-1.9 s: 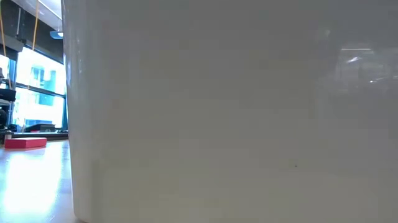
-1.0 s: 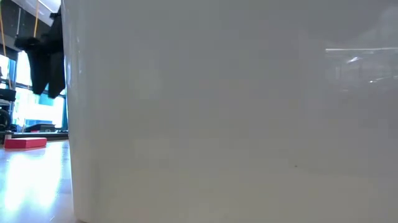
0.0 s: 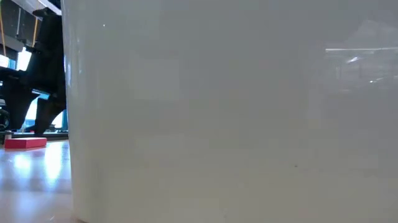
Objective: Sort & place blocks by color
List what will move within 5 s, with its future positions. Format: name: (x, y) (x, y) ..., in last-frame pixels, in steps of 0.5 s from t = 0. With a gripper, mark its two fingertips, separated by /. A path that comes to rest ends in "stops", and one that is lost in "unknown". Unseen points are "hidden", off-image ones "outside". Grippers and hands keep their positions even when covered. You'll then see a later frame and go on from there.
red block: (26, 143) (29, 143) (32, 142) (68, 121) hidden hidden hidden hidden hidden hidden hidden
right gripper: (14, 129)/(38, 134) (16, 142)/(37, 147) (21, 143)/(37, 147) (61, 122)/(75, 125) outside outside outside outside outside outside outside

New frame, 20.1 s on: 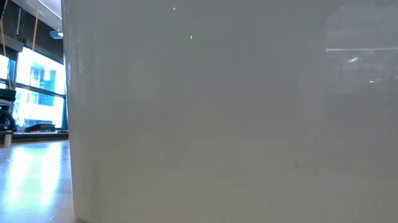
left gripper: outside outside outside outside outside outside outside outside (84, 80)/(99, 73) (84, 96)/(99, 90) (84, 95)/(99, 89)

